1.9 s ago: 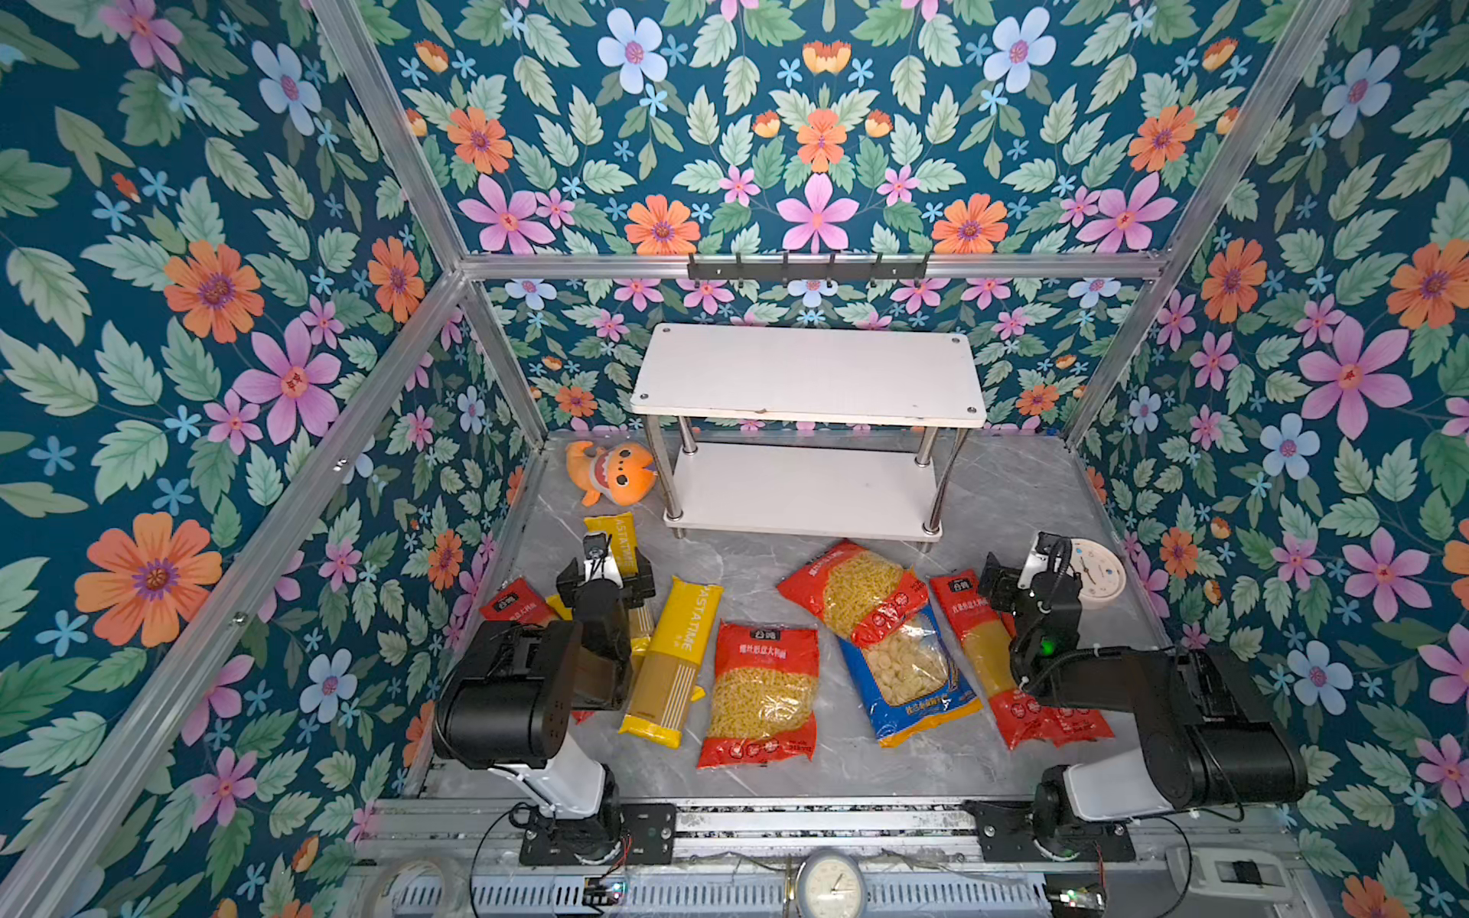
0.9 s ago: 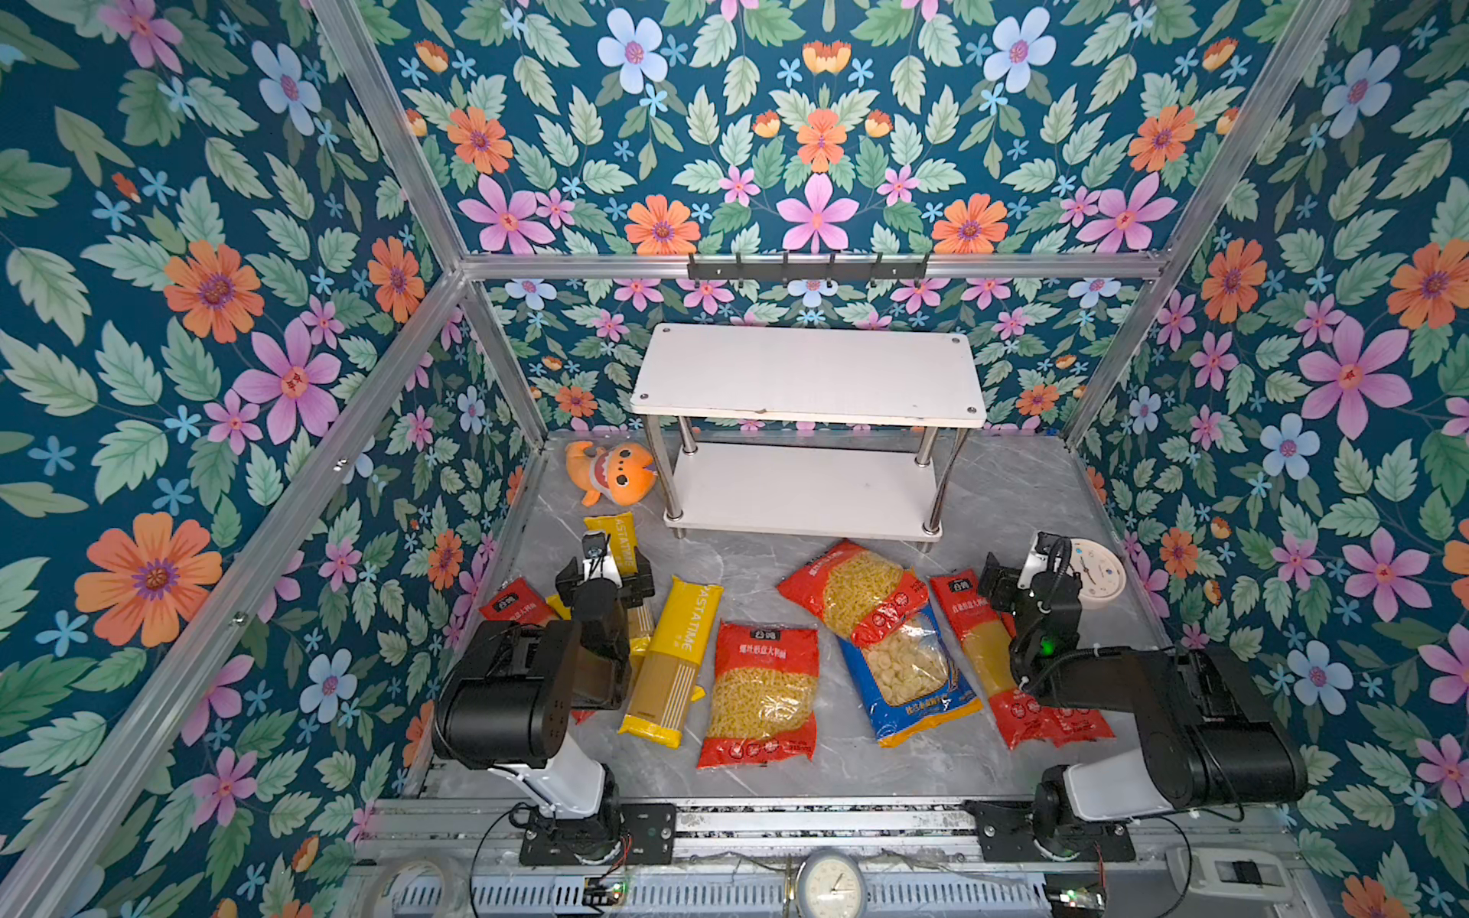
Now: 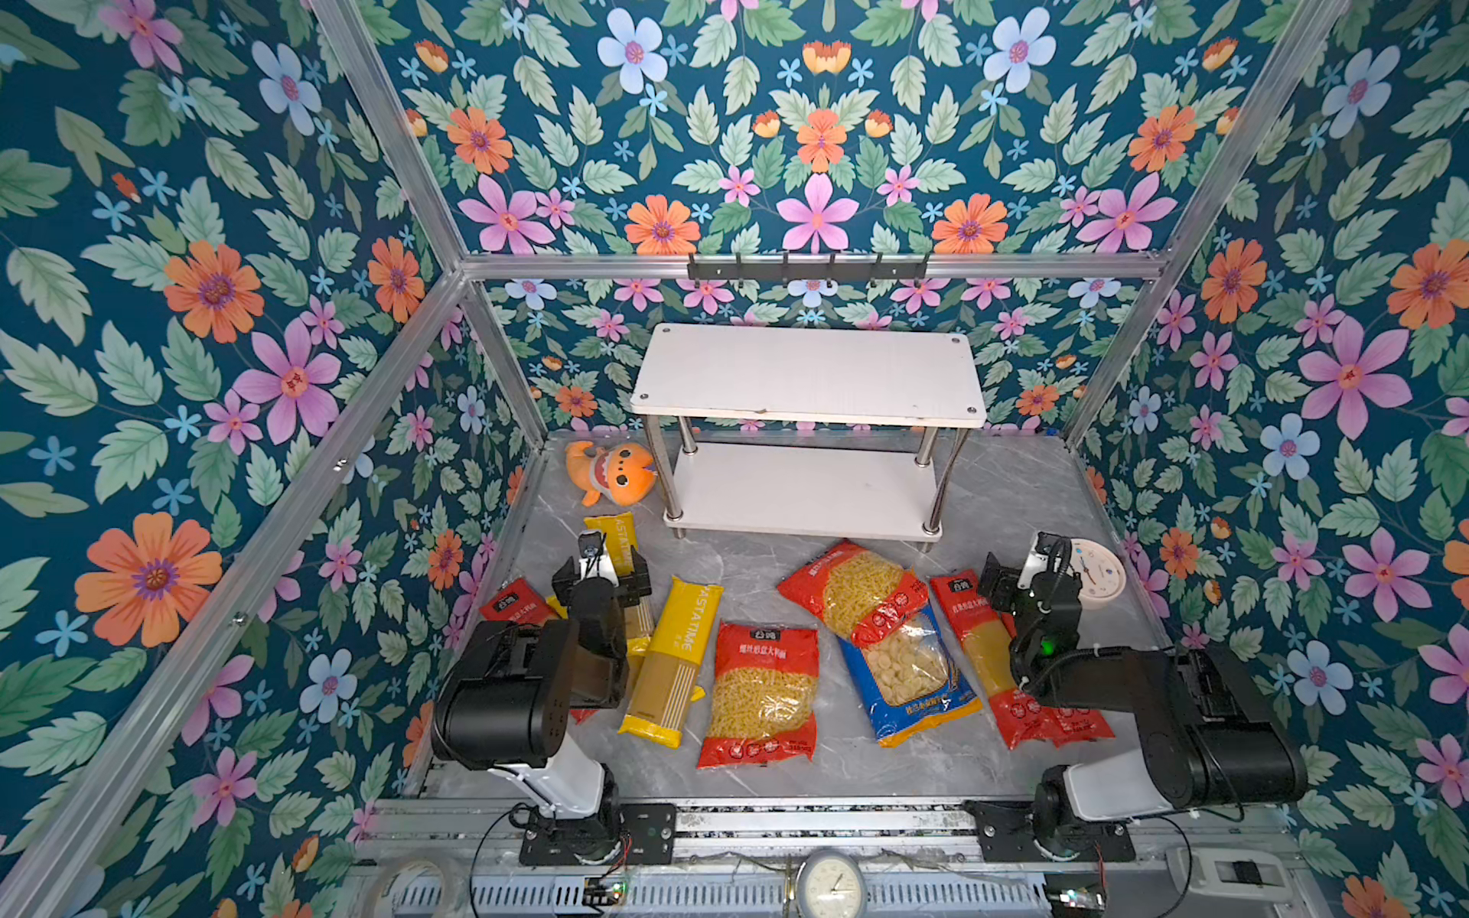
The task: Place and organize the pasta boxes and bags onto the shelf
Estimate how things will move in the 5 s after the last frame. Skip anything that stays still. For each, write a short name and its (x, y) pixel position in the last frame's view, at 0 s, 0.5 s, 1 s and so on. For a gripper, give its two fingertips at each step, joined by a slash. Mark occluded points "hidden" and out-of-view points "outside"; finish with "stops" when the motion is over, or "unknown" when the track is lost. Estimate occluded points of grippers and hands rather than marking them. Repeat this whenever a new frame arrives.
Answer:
red spaghetti bag: (989, 656) (989, 656) (989, 656) (989, 656) (988, 657) (970, 659) (967, 658) (963, 651) (966, 628) (947, 586) (899, 550)
robot's left gripper: (572, 560)/(629, 550) (567, 532)/(629, 515) (623, 526)/(656, 511) (789, 551)/(826, 553) (896, 570)/(929, 582) (876, 587)/(908, 599) (877, 582)/(910, 594) (875, 558)/(909, 570) (878, 548)/(912, 562) (859, 536)/(890, 549) (879, 537)/(897, 553)
robot's right gripper: (990, 558)/(1047, 569) (1001, 508)/(1063, 525) (954, 568)/(983, 588) (971, 605)/(1002, 631) (980, 625)/(1012, 654) (971, 615)/(1004, 643) (954, 617)/(975, 633) (963, 617)/(964, 618) (971, 587)/(972, 588) (965, 542)/(966, 543) (897, 518)/(898, 518)

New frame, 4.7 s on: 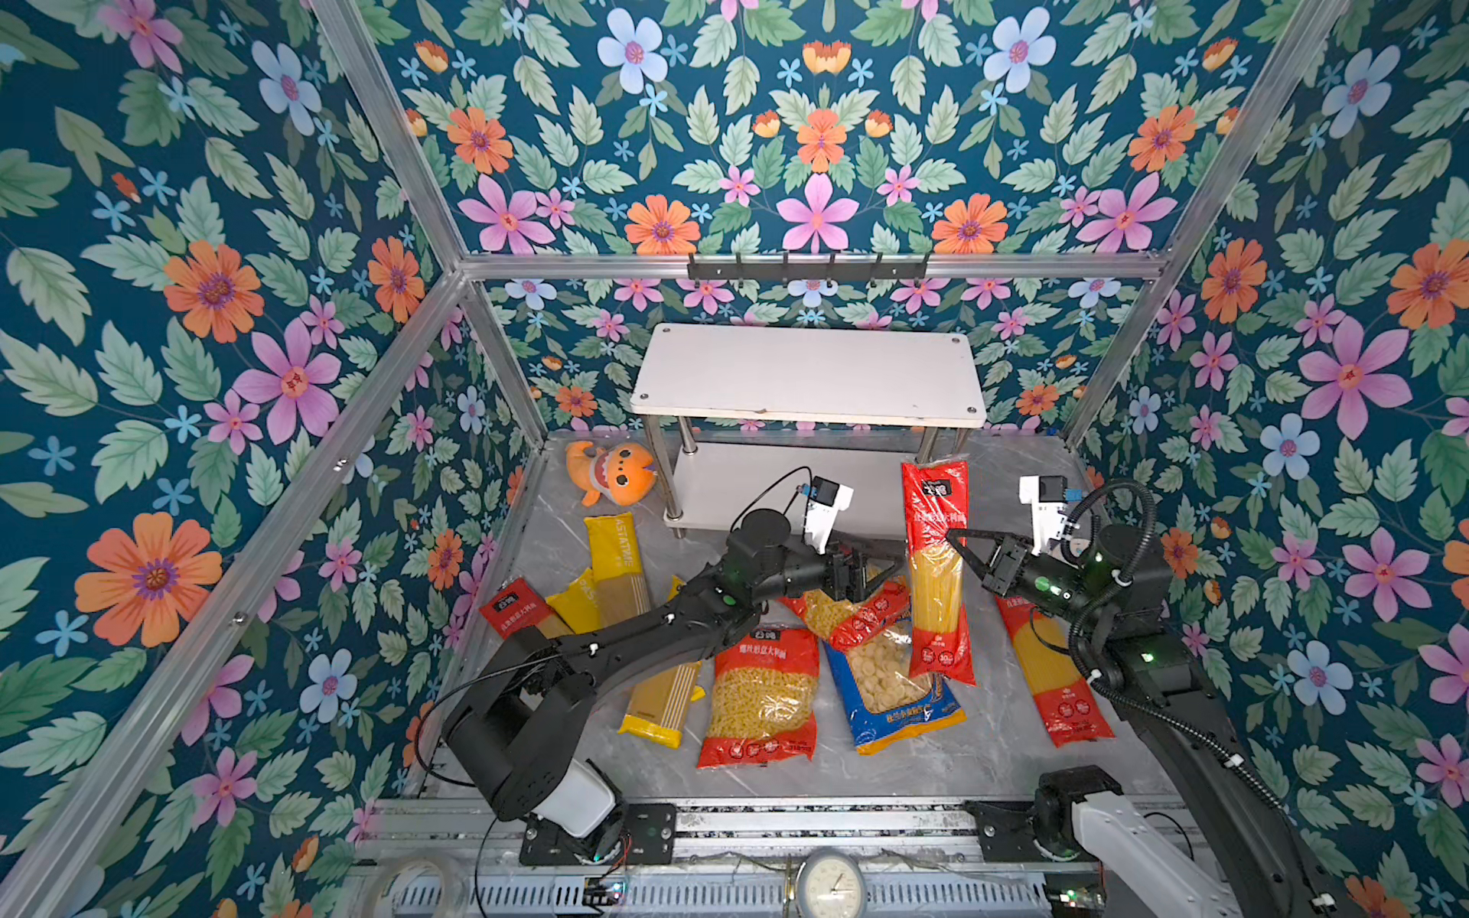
red spaghetti bag: (936, 571) (880, 539) (829, 501) (792, 461) (773, 431) (763, 402) (730, 363) (688, 356) (679, 355) stops
robot's left gripper: (872, 543)/(901, 558) (873, 530)/(884, 540) (840, 503)/(844, 506) (784, 430)/(787, 430) (775, 426)/(777, 423) (726, 415)/(728, 400) (606, 442)/(618, 418) (607, 452)/(618, 426) (621, 437)/(627, 410) (657, 418)/(664, 397) (649, 404)/(651, 397)
robot's right gripper: (948, 533)/(948, 533) (885, 505)/(886, 505) (868, 466)/(873, 467) (826, 525)/(842, 522) (803, 519)/(806, 518) (782, 463)/(782, 464) (723, 408)/(724, 410) (677, 395)/(678, 397) (667, 395)/(673, 408) (691, 431)/(701, 450) (728, 494)/(740, 511)

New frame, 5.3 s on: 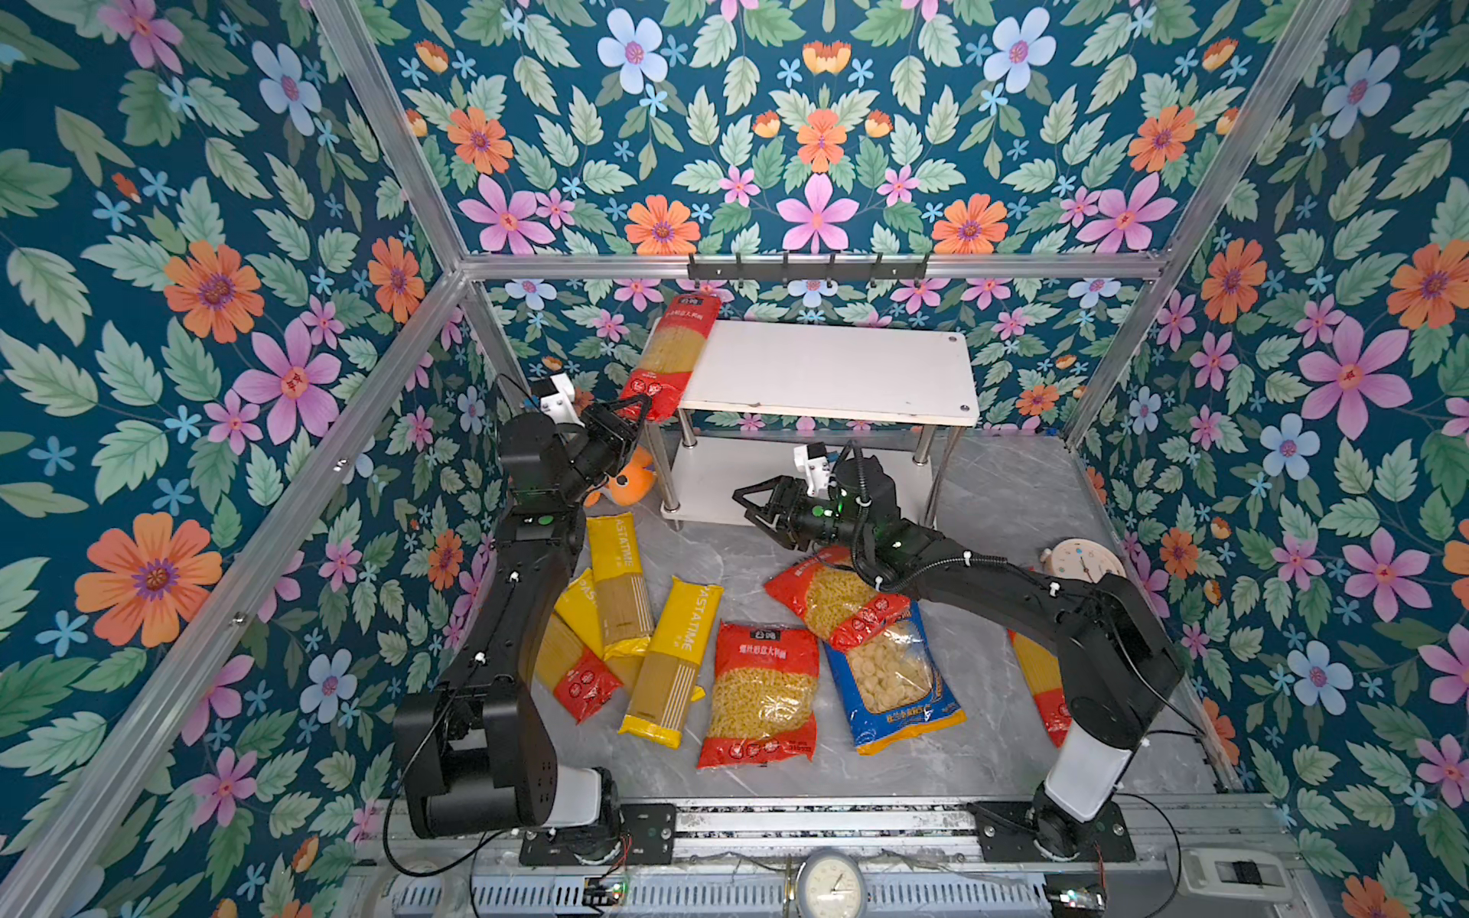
red spaghetti bag: (1044, 656) (1044, 656) (1044, 656) (1044, 656) (1025, 646) (1014, 642) (1002, 638) (991, 616) (1002, 560) (979, 524) (933, 496)
robot's left gripper: (644, 403)/(646, 397) (626, 431)/(640, 403) (705, 567)/(741, 554) (847, 593)/(889, 613) (867, 589)/(907, 615) (867, 584)/(907, 611) (867, 579)/(907, 605) (865, 555)/(903, 573) (890, 543)/(925, 564) (931, 543)/(956, 564) (919, 517)/(928, 524)
robot's right gripper: (736, 494)/(747, 511) (777, 503)/(790, 519) (897, 560)/(921, 577) (998, 604)/(1034, 632) (978, 623)/(1012, 648) (1003, 597)/(1037, 628) (991, 617)/(1012, 636) (995, 600)/(1000, 605) (1004, 532)/(1008, 535) (985, 505)/(988, 507) (939, 466)/(940, 468)

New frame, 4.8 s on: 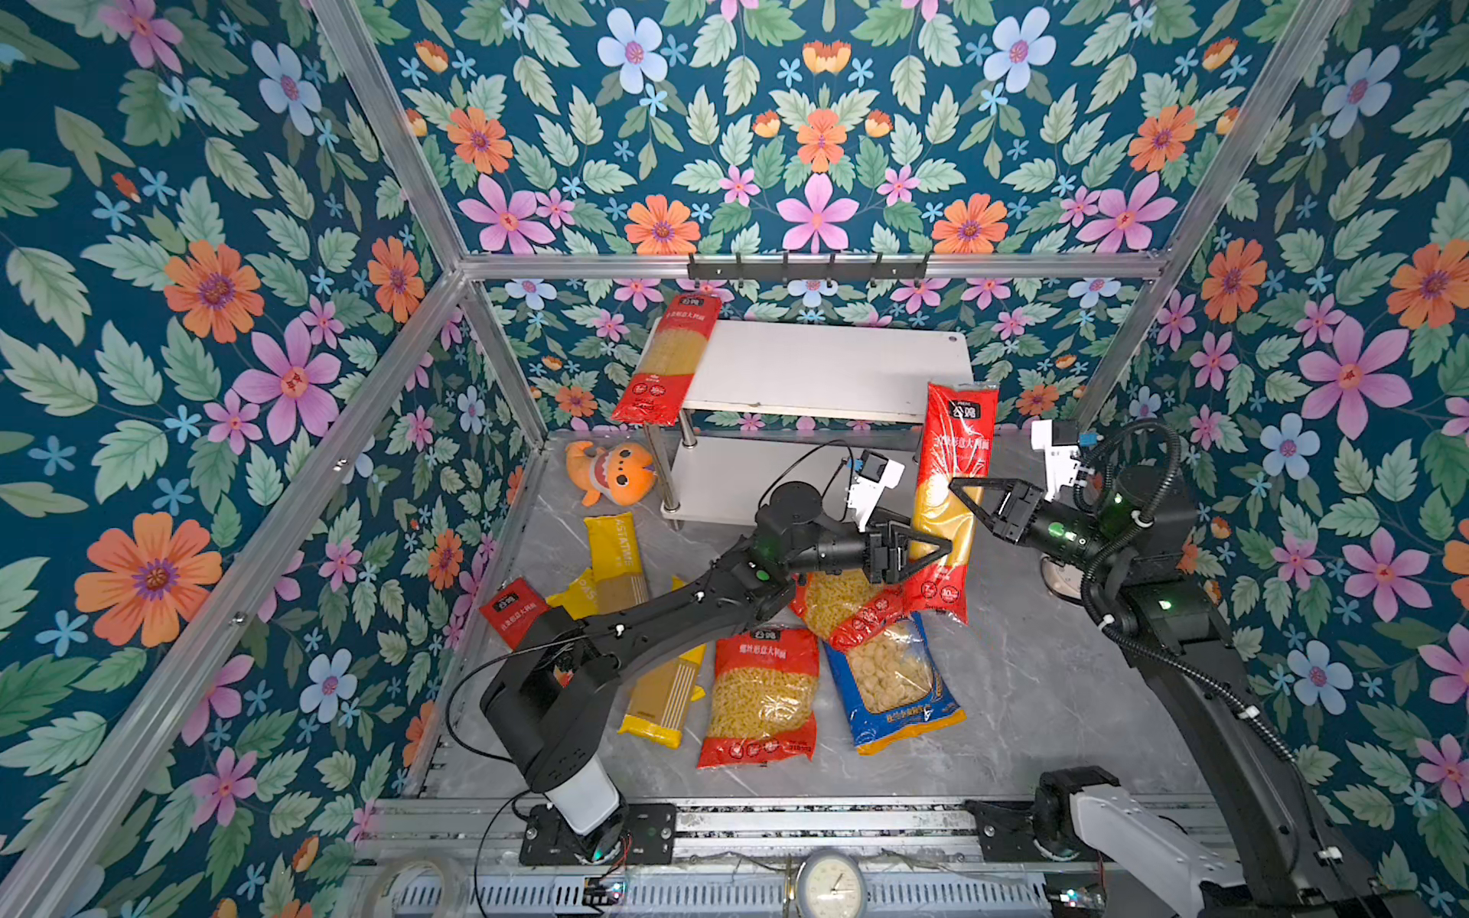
red spaghetti bag: (948, 505) (904, 477) (840, 413) (826, 399) (829, 374) (734, 369) stops
robot's left gripper: (935, 531)/(950, 545) (898, 506)/(903, 509) (840, 443)/(843, 442) (825, 430)/(828, 427) (777, 458)/(788, 452) (692, 546)/(721, 532) (690, 558)/(720, 543) (683, 553)/(713, 538) (591, 604)/(622, 572) (511, 673)/(542, 622) (524, 687)/(544, 649)
robot's right gripper: (952, 482)/(954, 483) (922, 449)/(926, 454) (877, 488)/(886, 494) (839, 486)/(841, 487) (821, 425)/(822, 428) (733, 414)/(735, 418) (714, 407)/(717, 410) (726, 426)/(740, 443) (720, 575)/(741, 584) (708, 600)/(731, 604) (718, 600)/(741, 603)

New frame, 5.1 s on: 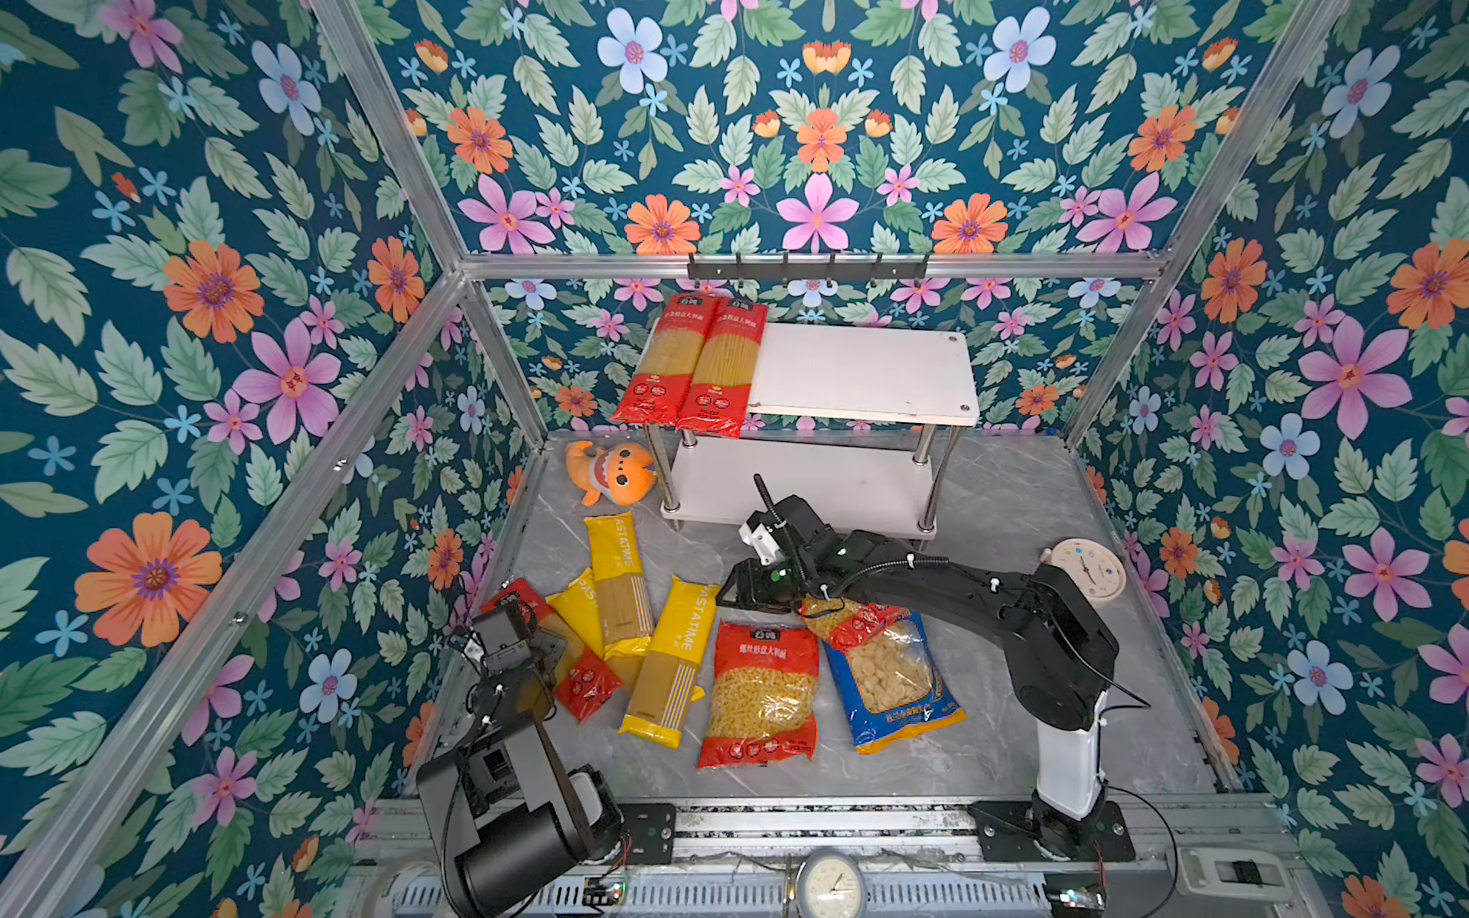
red spaghetti bag: (551, 647) (555, 648) (553, 652) (553, 652) (553, 649) (542, 631) (577, 573) (627, 556) (667, 559) (720, 577) (758, 569)
robot's left gripper: (532, 675)/(549, 642) (542, 655)/(548, 644) (530, 622)/(534, 616) (539, 691)/(564, 650) (549, 659)/(557, 647) (539, 640)/(543, 633) (571, 572)/(577, 567) (631, 535)/(636, 534) (663, 567)/(668, 566) (719, 585)/(723, 585) (746, 573)/(750, 573)
robot's right gripper: (719, 600)/(742, 603) (723, 599)/(745, 602) (722, 597)/(745, 602) (725, 601)/(747, 605) (728, 597)/(749, 602) (724, 595)/(746, 600) (726, 586)/(747, 592) (722, 549)/(735, 553) (718, 538)/(729, 543) (723, 546)/(737, 551) (758, 539)/(763, 540)

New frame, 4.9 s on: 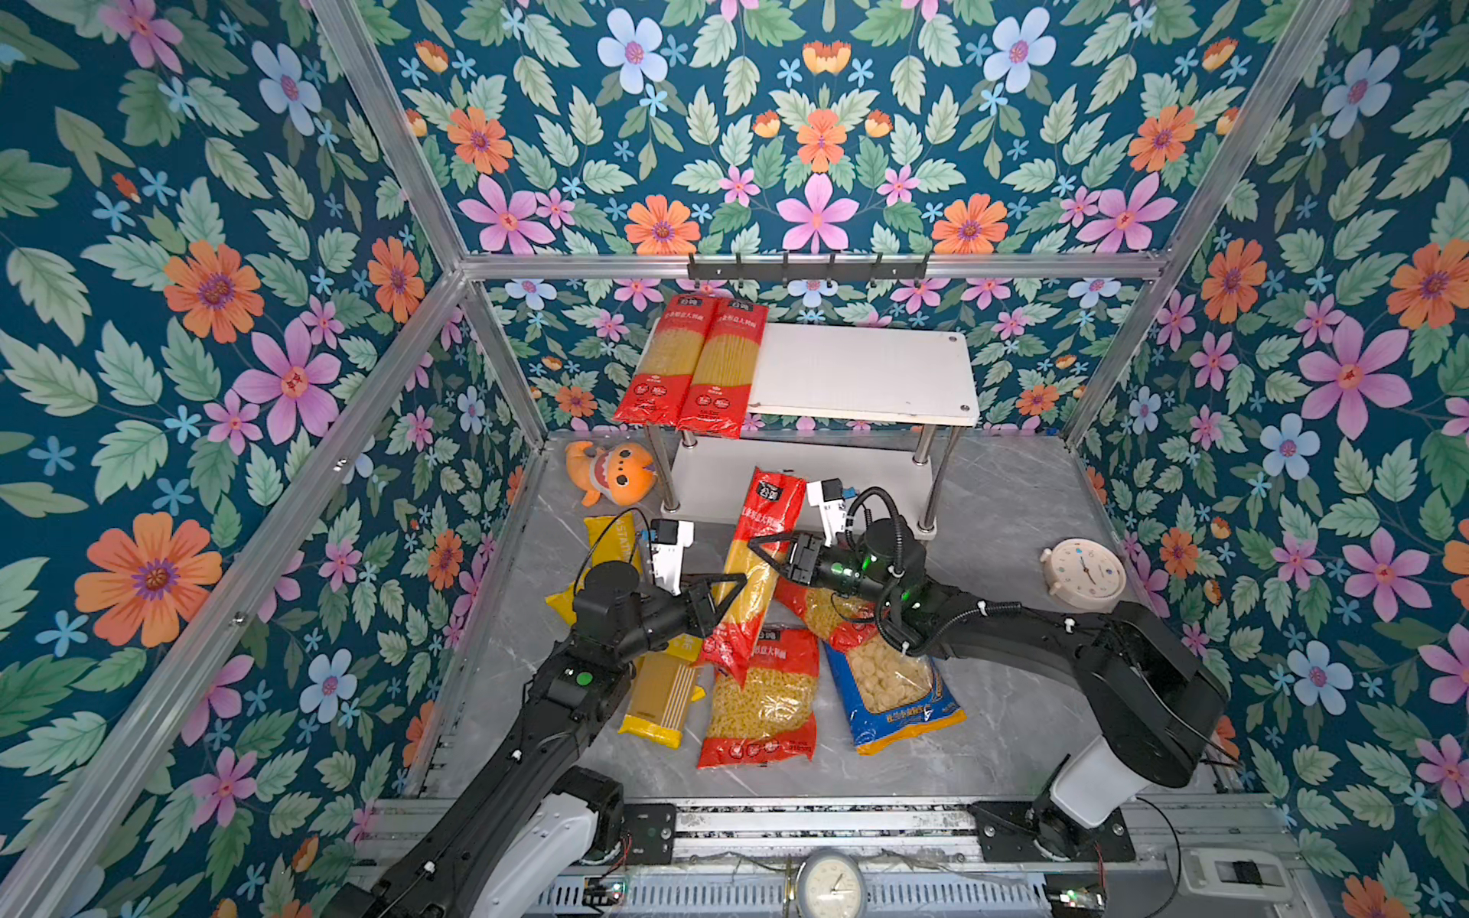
red spaghetti bag: (753, 574) (777, 548) (796, 521) (793, 487) (785, 450) (787, 434) (810, 388) (791, 371) stops
robot's left gripper: (742, 578)/(747, 578) (756, 555)/(774, 563) (781, 544)/(789, 555) (791, 520)/(794, 522) (789, 476)/(792, 476) (784, 458)/(794, 455) (732, 472)/(750, 472) (714, 534)/(736, 534) (716, 532)/(739, 532) (705, 536)/(729, 534) (660, 553)/(685, 542)
robot's right gripper: (751, 543)/(757, 545) (786, 523)/(787, 524) (793, 486)/(792, 485) (808, 482)/(807, 484) (800, 523)/(809, 523) (799, 508)/(801, 508) (814, 437)/(815, 440) (785, 404)/(786, 407) (781, 404)/(782, 407) (775, 408)/(783, 429) (809, 451)/(819, 470)

